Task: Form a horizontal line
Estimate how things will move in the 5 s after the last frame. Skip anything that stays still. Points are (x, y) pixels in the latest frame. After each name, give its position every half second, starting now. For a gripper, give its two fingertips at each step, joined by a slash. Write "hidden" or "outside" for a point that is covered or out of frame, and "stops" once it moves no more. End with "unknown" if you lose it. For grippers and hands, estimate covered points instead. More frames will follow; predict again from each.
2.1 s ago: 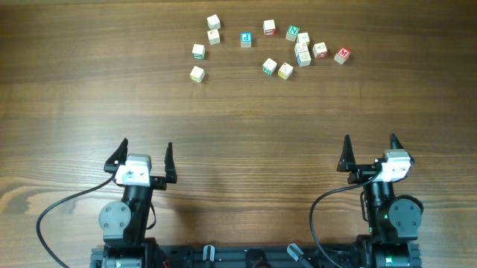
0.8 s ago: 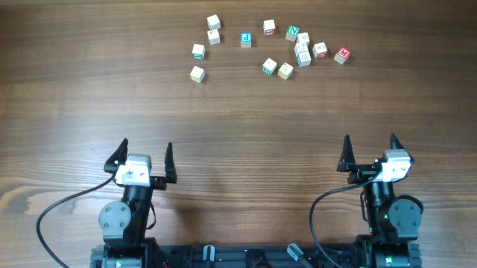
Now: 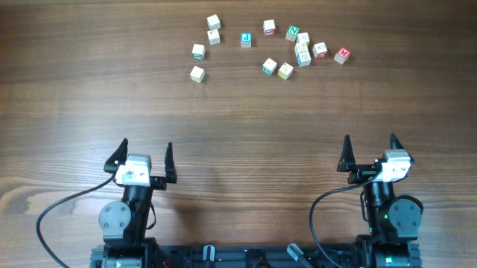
white block with yellow-green side: (198, 74) (198, 74) (198, 74) (198, 74) (198, 74) hidden hidden hidden (174, 129) (168, 130) (160, 131)
robot's left gripper: (127, 139)/(169, 143) (127, 139)/(169, 143) (130, 133)/(172, 140) (120, 105)/(166, 115) (144, 36)/(182, 40) (172, 46)/(204, 56) (180, 58)/(208, 67) (192, 72)/(199, 75) (174, 102)/(181, 104) (161, 136)/(168, 135) (146, 137)/(162, 136)

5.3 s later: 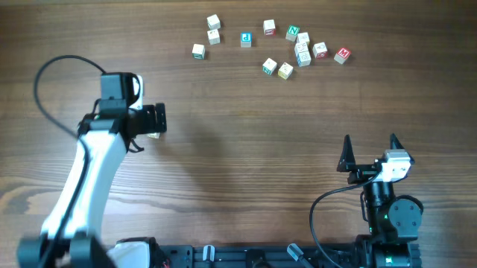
white wooden block: (214, 36) (214, 36) (214, 36) (214, 36) hidden hidden hidden hidden hidden hidden (193, 67)
robot's left gripper: (122, 119)/(159, 117) (149, 87)/(185, 93) (184, 45)/(222, 60) (205, 10)/(240, 18) (200, 18)/(233, 22) (207, 30)/(231, 31) (214, 24)/(223, 25) (214, 26)/(234, 28) (219, 32)/(230, 34) (210, 12)/(220, 14) (193, 56)/(201, 57)

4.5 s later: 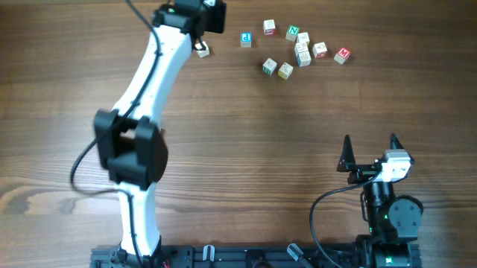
white wooden block: hidden (193, 67) (195, 98) (199, 114) (187, 124) (181, 126) (178, 128) (178, 128) (178, 128) (178, 128) hidden
robot's left gripper: (209, 11)/(219, 13) (193, 58)/(201, 59) (193, 98)/(201, 98) (195, 109)/(202, 107) (180, 122)/(186, 120) (173, 119)/(181, 115) (169, 127)/(183, 122) (162, 81)/(197, 69) (210, 44)/(247, 42) (170, 60)/(215, 61) (137, 132)/(182, 136)

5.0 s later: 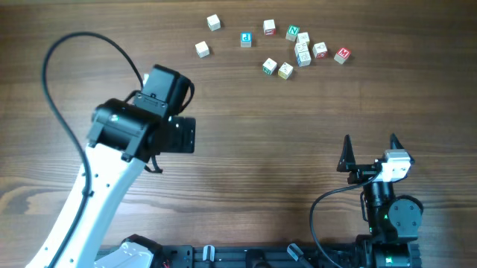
white block with blue and red sides: (304, 59) (304, 59) (304, 59) (304, 59) (304, 59) hidden hidden (290, 60) (267, 84) (229, 122) (198, 153)
robot's left gripper: (137, 132)/(182, 136) (138, 143)/(182, 147) (141, 138)/(184, 142) stops
robot's right gripper: (348, 136)/(390, 134) (348, 137)/(392, 133) (353, 131)/(382, 131) (343, 110)/(372, 110) (310, 40)/(340, 44) (296, 57)/(318, 58) (294, 59)/(309, 58) (301, 51)/(309, 51) (241, 100)/(248, 99) (212, 116)/(218, 117) (204, 119)/(219, 118)

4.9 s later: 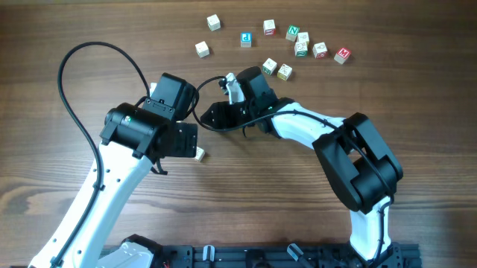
robot's left gripper: (140, 138)/(183, 141) (140, 128)/(183, 132) (151, 116)/(193, 120) (94, 138)/(137, 116) (100, 152)/(143, 133) stops
robot's right gripper: (202, 119)/(215, 118) (227, 116)/(244, 121) (224, 115)/(249, 124) (217, 117)/(242, 124) (224, 123)/(237, 127) (192, 137)/(218, 150) (195, 143)/(219, 155) (193, 146)/(216, 146) (197, 151)/(213, 151) (199, 143)/(209, 143) (198, 124)/(208, 123)

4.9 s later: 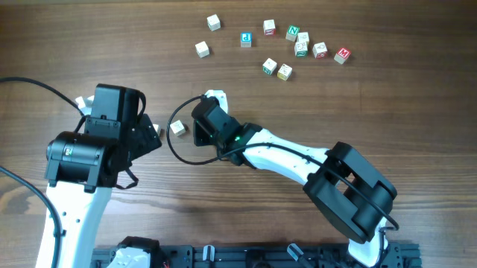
robot's right gripper: (195, 125)/(206, 124) (195, 120)/(212, 118) (217, 115)/(219, 115) (209, 124)/(211, 124) (201, 126)/(203, 126) (211, 122)/(212, 122) (207, 124)/(208, 124) (212, 123)/(212, 123) stops

